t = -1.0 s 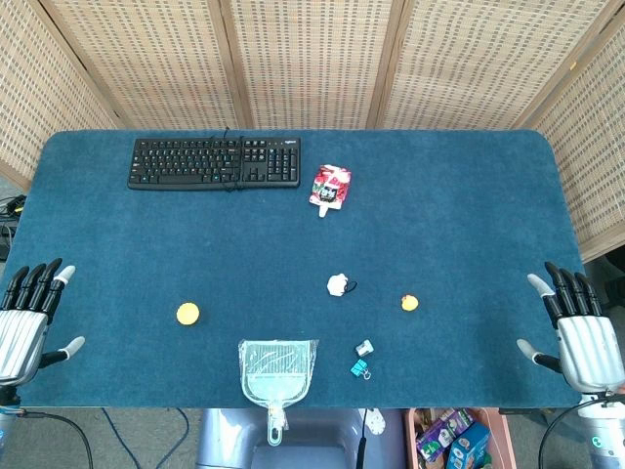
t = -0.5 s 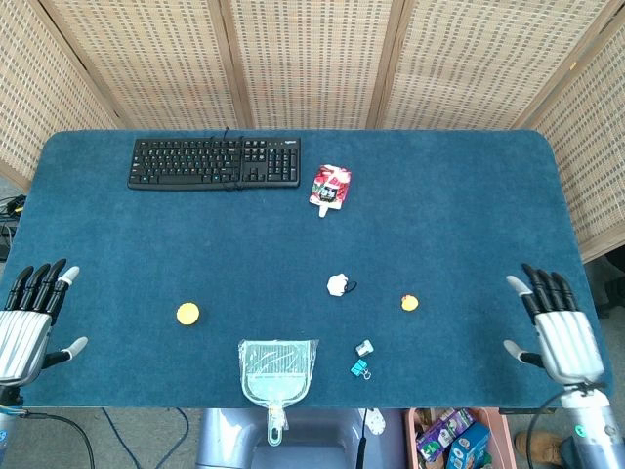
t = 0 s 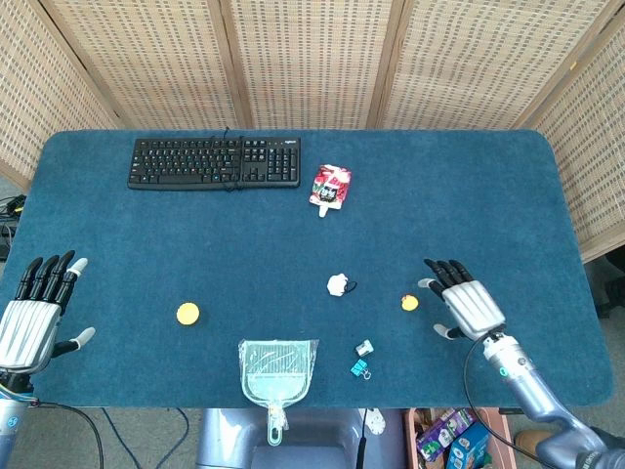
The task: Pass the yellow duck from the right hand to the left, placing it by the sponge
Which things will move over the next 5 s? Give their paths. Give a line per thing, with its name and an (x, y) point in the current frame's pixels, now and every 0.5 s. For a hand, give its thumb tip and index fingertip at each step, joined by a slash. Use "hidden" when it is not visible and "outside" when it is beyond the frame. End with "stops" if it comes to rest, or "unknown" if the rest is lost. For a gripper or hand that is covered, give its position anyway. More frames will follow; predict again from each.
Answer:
small yellow duck: (409, 303) (409, 303) (411, 302) (389, 300) (344, 301) (309, 311) stops
left robot hand: (93, 330)/(85, 260) (94, 322)/(87, 252) (93, 321)/(86, 251) (92, 320)/(83, 249) (89, 317)/(79, 245) (86, 316)/(74, 243) (91, 316)/(81, 243) (124, 312)/(132, 244) (204, 310)/(245, 262) (264, 313)/(298, 286) (287, 315)/(317, 292)
right robot hand: (435, 326)/(420, 284) (409, 316)/(397, 288) (411, 312)/(403, 292) (391, 309)/(383, 291) (346, 309)/(337, 293) (313, 319)/(299, 299) (341, 312)/(315, 270) (444, 289)/(434, 231) (502, 311)/(508, 249) (515, 308)/(526, 246) (520, 307)/(532, 244)

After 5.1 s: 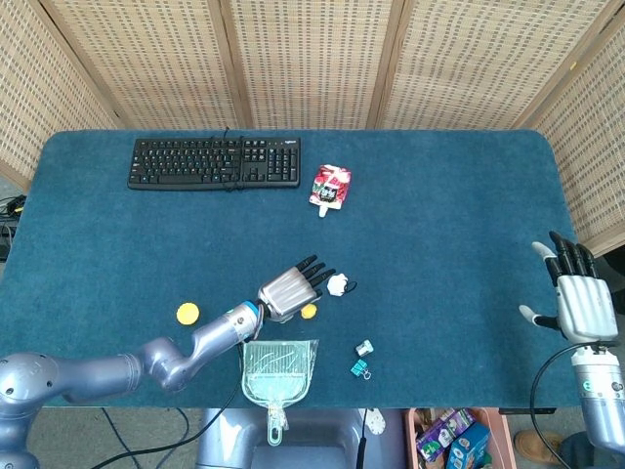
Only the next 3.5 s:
small yellow duck: (309, 311) (309, 311) (309, 311) (280, 284) (197, 293) (175, 308) (183, 313) (187, 313)
left robot hand: (292, 316)/(320, 293) (297, 316)/(322, 296) (302, 317)/(324, 300) (273, 293)/(293, 272) (192, 304)/(204, 282) (171, 318)/(180, 297) (177, 323)/(188, 298) (178, 324)/(192, 293)
right robot hand: (520, 307)/(533, 243) (518, 308)/(531, 244) (517, 308)/(529, 243) (515, 309)/(527, 245) (509, 311)/(519, 248) (505, 312)/(514, 248) (508, 311)/(519, 247) (509, 311)/(520, 246)

